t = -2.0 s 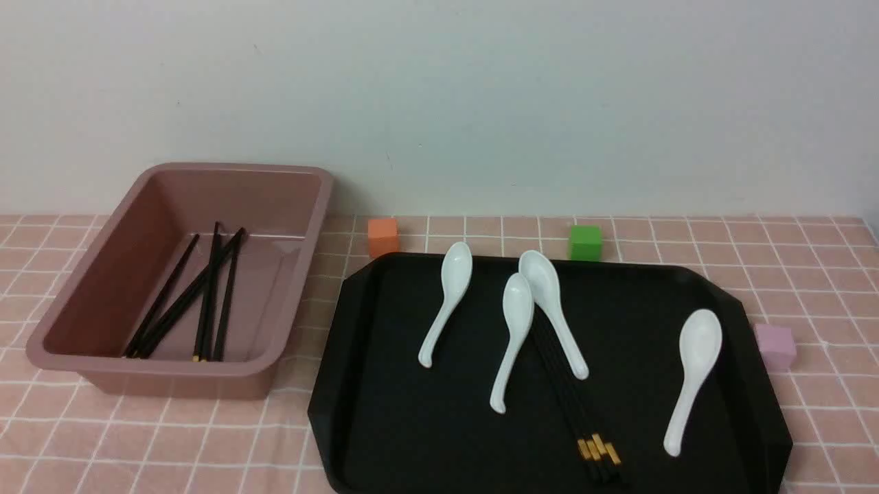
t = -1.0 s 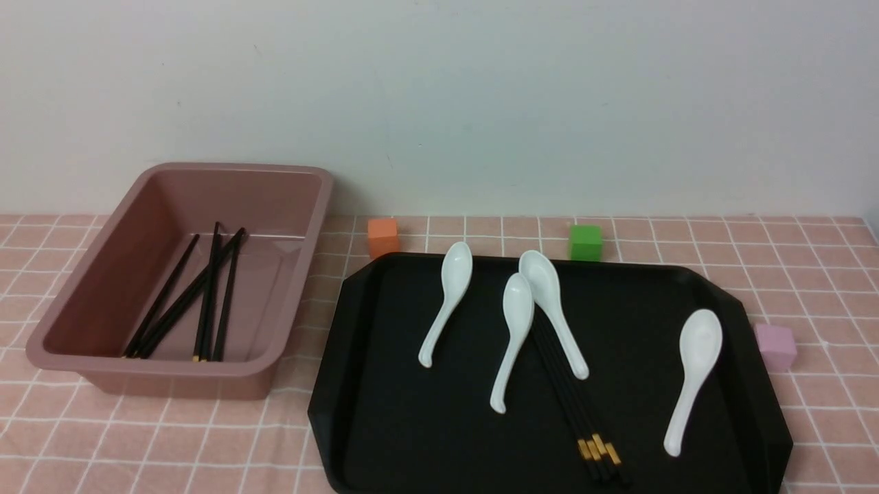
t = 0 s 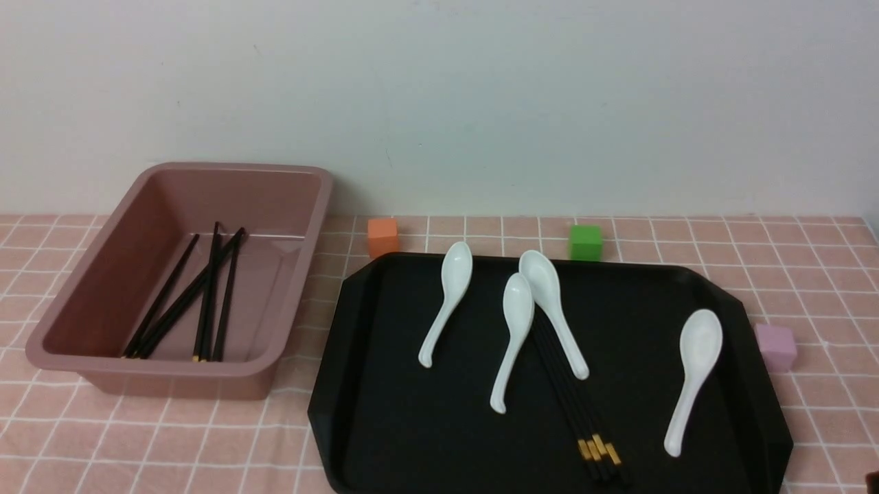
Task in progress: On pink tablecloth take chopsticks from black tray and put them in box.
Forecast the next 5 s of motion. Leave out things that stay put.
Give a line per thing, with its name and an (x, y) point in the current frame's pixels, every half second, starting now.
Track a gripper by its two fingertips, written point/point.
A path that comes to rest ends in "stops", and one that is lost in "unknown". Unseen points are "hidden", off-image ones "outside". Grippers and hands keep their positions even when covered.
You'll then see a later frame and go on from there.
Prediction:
pair of black chopsticks with gold bands: (578, 388) (578, 388) (578, 388) (581, 388) (584, 386) (586, 386) (615, 356) (457, 244) (255, 193) (200, 218) (215, 293)
white soup spoon: (552, 307) (552, 307) (552, 307) (552, 307) (553, 307) (554, 307) (555, 307) (569, 307) (567, 307) (561, 308) (575, 307)
robot's right gripper: outside (701, 454)/(703, 454) (593, 454)/(619, 445) (596, 454)/(623, 445) (603, 455)/(628, 446) (606, 460)/(631, 452) (638, 469)/(654, 462) (552, 329)/(570, 323) (245, 272)/(261, 263) (232, 281)/(252, 272) (232, 195)/(288, 175)

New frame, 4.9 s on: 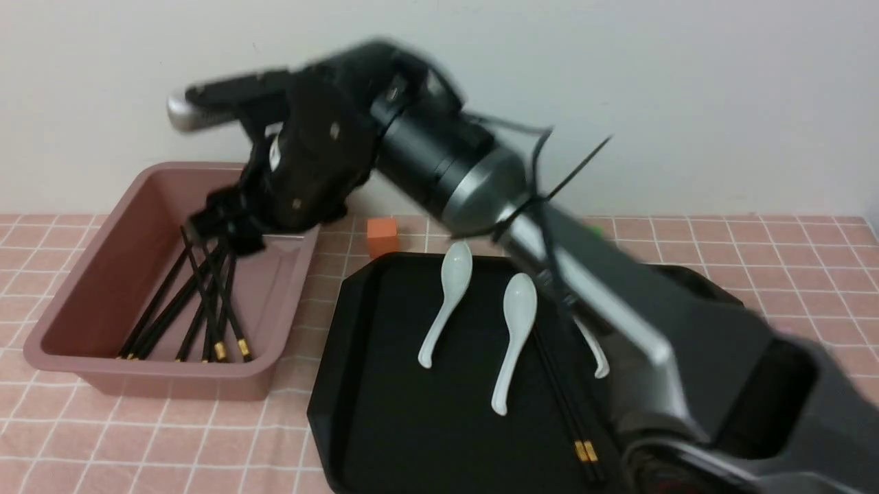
robot's right gripper: (226, 246)/(279, 227) (378, 1)/outside (727, 272)/(728, 272) (863, 392)/(864, 392) outside outside stops

